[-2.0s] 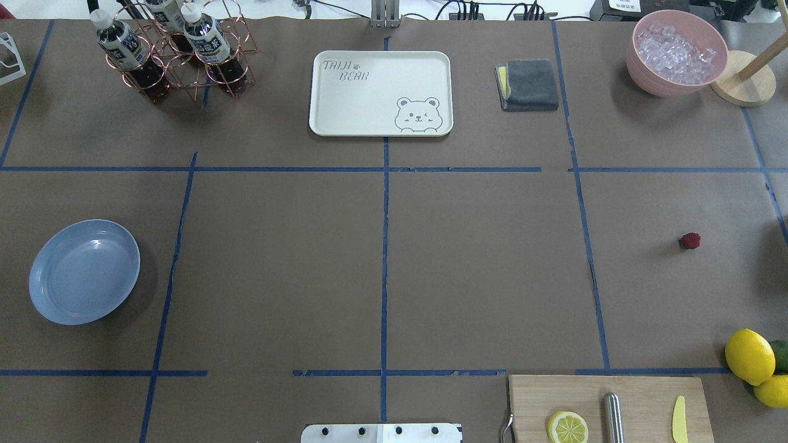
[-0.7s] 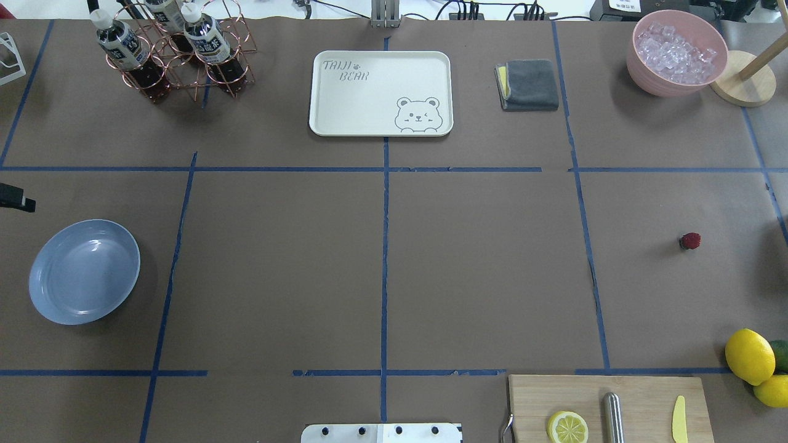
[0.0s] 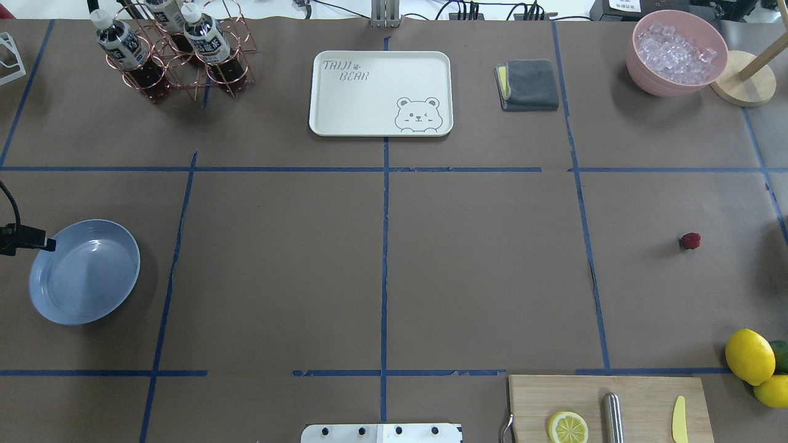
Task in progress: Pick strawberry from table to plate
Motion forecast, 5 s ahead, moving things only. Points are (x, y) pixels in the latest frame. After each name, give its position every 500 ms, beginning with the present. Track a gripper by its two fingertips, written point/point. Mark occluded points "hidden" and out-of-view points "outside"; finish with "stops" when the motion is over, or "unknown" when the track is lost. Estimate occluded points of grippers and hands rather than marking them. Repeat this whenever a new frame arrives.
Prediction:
blue plate: (84, 272) (84, 272) (84, 272) (84, 272) (87, 268) (86, 262) (130, 201) (229, 163) (344, 193) (380, 241) (386, 258)
robot's left gripper: (14, 249)/(52, 245) (22, 252)/(55, 250) (26, 257)/(58, 255) (32, 264)/(59, 262) (45, 264)/(51, 263) (39, 264)/(42, 263) (65, 207)/(67, 207) (178, 178)/(180, 177) (302, 211)/(304, 210) (336, 262)/(338, 261) (330, 273)/(343, 266)
robot's right gripper: outside outside outside outside outside outside outside (785, 149)/outside (710, 170)/(757, 172) (703, 189)/(750, 190) (699, 196)/(746, 197)

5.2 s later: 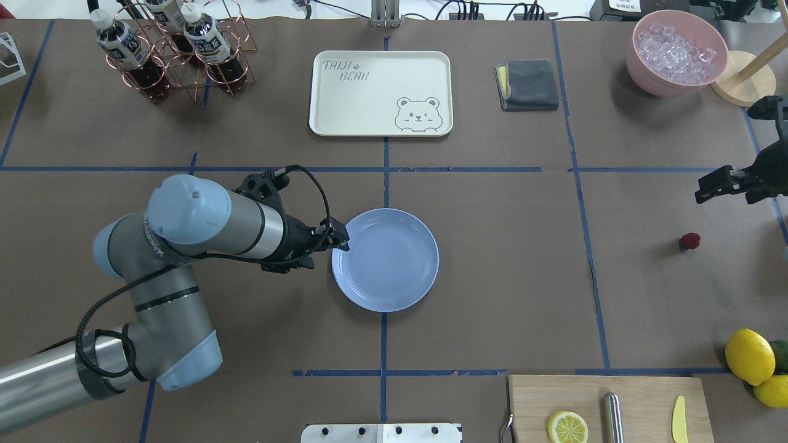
red strawberry: (689, 241) (689, 241) (689, 241) (689, 241) (686, 241) (651, 214) (541, 201) (444, 229) (392, 253) (379, 258) (379, 258)
robot's left gripper: (316, 262)/(343, 249) (285, 229)/(328, 209) (281, 224)/(324, 204) (279, 219)/(322, 198) (273, 209)/(316, 188) (212, 155)/(260, 136) (125, 134)/(179, 130) (21, 119)/(77, 133) outside/(5, 140) outside outside
robot's right gripper: (698, 199)/(745, 200) (681, 218)/(725, 215) (667, 236)/(709, 231) (668, 239)/(704, 234) (677, 239)/(692, 237) (639, 213)/(655, 210) (528, 197)/(545, 197) (429, 227)/(446, 227) (384, 251)/(400, 250) (372, 256)/(388, 255) (366, 254)/(394, 252)

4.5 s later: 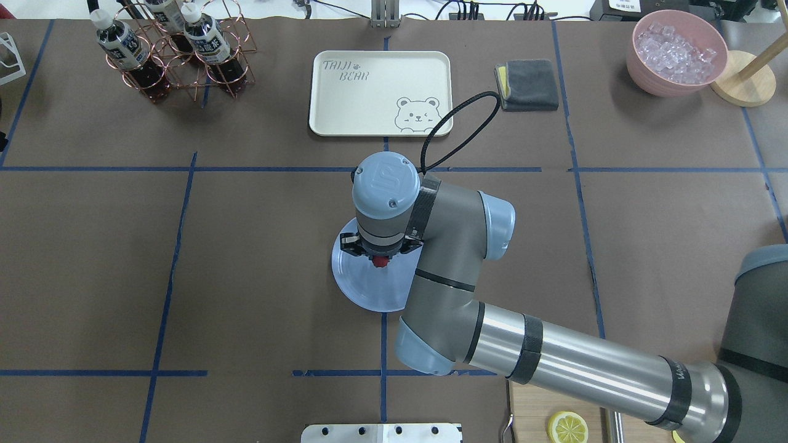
robot's right gripper: (372, 256)/(388, 255) (366, 254)/(393, 253) (380, 224)/(429, 224) (510, 189)/(563, 182) (695, 169)/(744, 154) outside outside outside outside stops

